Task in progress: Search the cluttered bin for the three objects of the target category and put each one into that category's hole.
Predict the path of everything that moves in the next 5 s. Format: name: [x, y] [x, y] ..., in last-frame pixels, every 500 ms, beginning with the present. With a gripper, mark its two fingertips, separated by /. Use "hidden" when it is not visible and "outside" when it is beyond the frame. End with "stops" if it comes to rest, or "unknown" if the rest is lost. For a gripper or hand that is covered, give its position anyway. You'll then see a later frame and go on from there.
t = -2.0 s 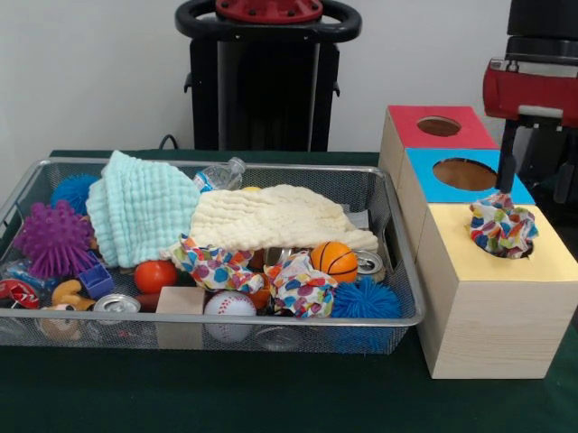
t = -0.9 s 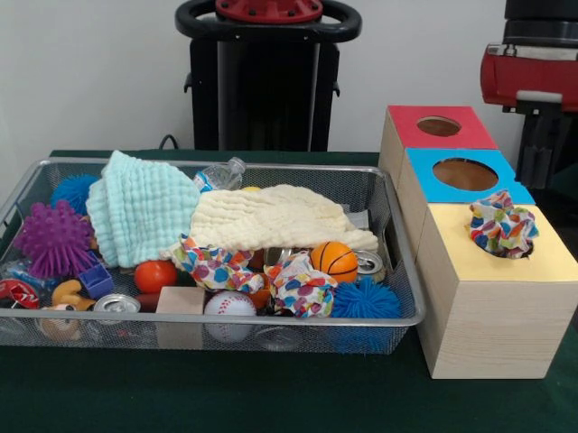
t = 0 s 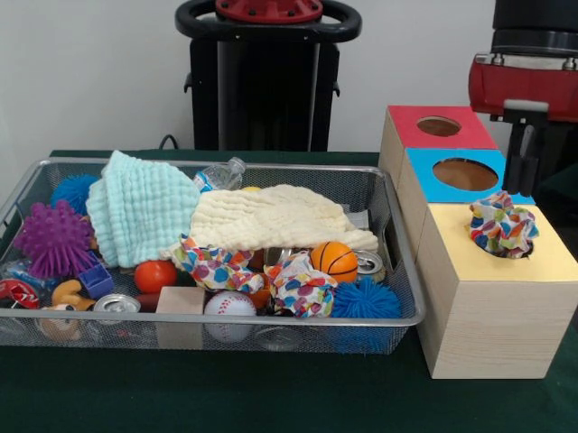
gripper: [514, 189]/[514, 189] [500, 200]/[500, 200] [511, 206]/[511, 206] [500, 223]/[500, 223] [484, 240]/[484, 240] [500, 241]/[500, 241] [518, 235]/[518, 235] [515, 226]/[515, 226] [488, 225]/[488, 225] [471, 225]/[471, 225] [449, 237]/[449, 237]

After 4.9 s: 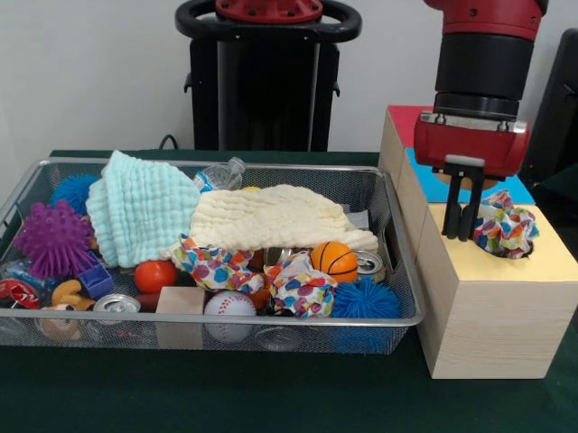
crumpled polka-dot paper: [503, 226] [503, 226] [503, 226] [503, 226] [503, 226] [503, 226] [503, 226] [509, 229] [516, 234] [517, 236] [512, 233]
gripper: [452, 235]/[452, 235] [466, 234]/[466, 234] [524, 209]/[524, 209] [523, 177]/[523, 177] [519, 170]/[519, 170] [498, 176]/[498, 176] [476, 191]/[476, 191] [478, 210]/[478, 210] [515, 211]/[515, 211] [526, 216]/[526, 216] [524, 229]/[524, 229]

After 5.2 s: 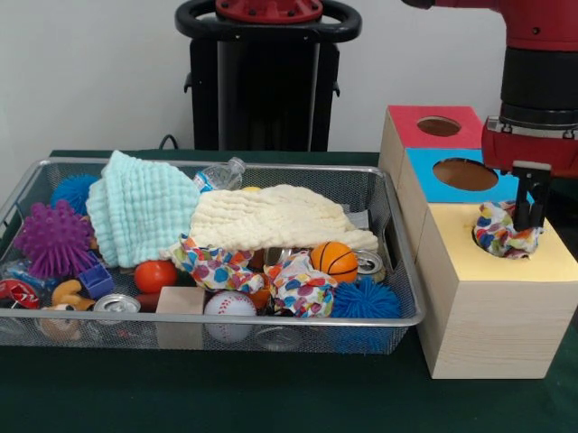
crumpled polka-dot paper: [508, 230] [500, 232] [497, 237] [494, 247] hidden hidden hidden hidden hidden hidden hidden
gripper: [519, 229]/[519, 229] [503, 239]/[503, 239] [490, 267]/[490, 267] [490, 283]/[490, 283] [503, 253]/[503, 253] [523, 218]/[523, 218] [532, 199]/[532, 199] [487, 200]/[487, 200] [390, 200]/[390, 200] [335, 203]/[335, 203] [321, 204]/[321, 204]

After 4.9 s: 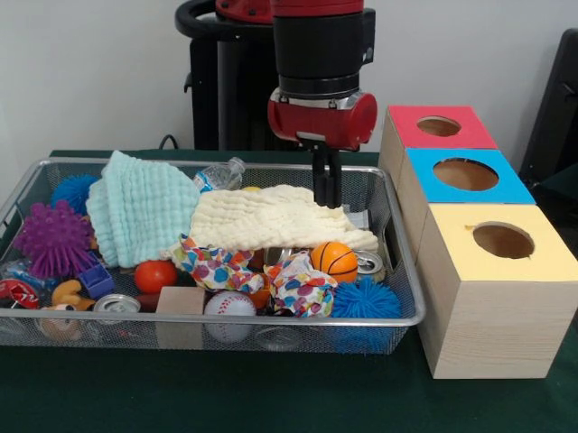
gripper: [324, 203]/[324, 203] [331, 205]/[331, 205] [338, 203]/[338, 203] [342, 188]/[342, 188] [370, 165]/[335, 158] [351, 156]/[316, 148] [317, 175]/[282, 167] [303, 204]/[266, 194] [308, 227]/[271, 217] [327, 244]/[289, 235] [339, 263]/[299, 254]

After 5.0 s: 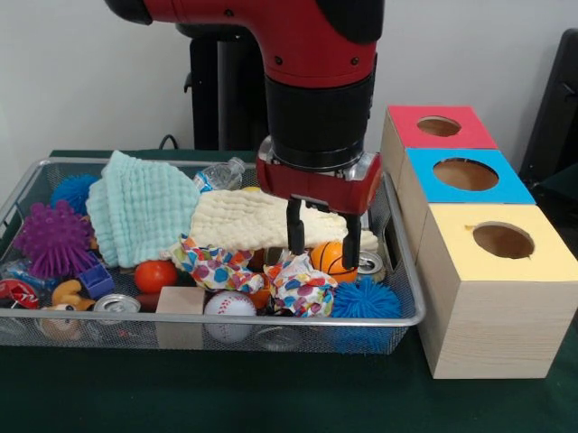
gripper: [339, 263]/[299, 254] [334, 287]/[293, 277] [333, 294]/[293, 284] [330, 304]/[289, 294] [313, 304]/[273, 294] [315, 293]/[277, 283] [318, 290]/[281, 281] [317, 296]/[280, 286] [320, 301]/[285, 292] [331, 310]/[296, 301] [334, 309]/[299, 300]

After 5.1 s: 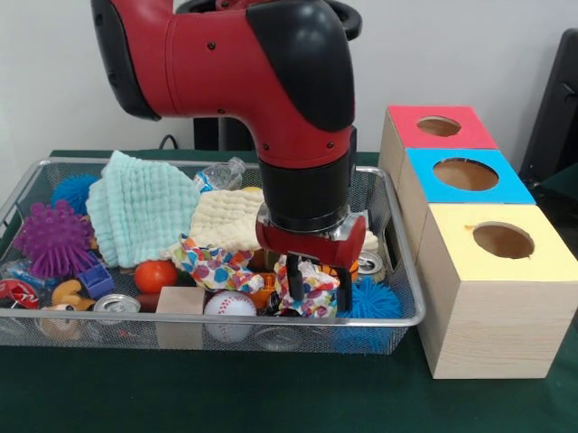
crumpled polka-dot paper: [307, 287] [304, 286] [304, 286] [304, 286] [300, 289] [297, 288] [300, 288] [304, 288] [307, 286] [313, 272] [319, 255]
small orange basketball: [336, 264] [335, 263] [335, 263] [335, 263] [335, 264] [332, 263] [333, 262] [333, 259] [334, 256] [338, 251] [343, 245]
gripper: [333, 311]/[298, 302] [336, 289]/[300, 281] [334, 269]/[296, 261] [339, 284]/[302, 277] [333, 311]/[297, 304] [327, 307]/[291, 300] [319, 303]/[284, 296] [306, 301]/[302, 300] [306, 301]/[306, 301] [312, 293]/[312, 293] [318, 258]/[318, 258]

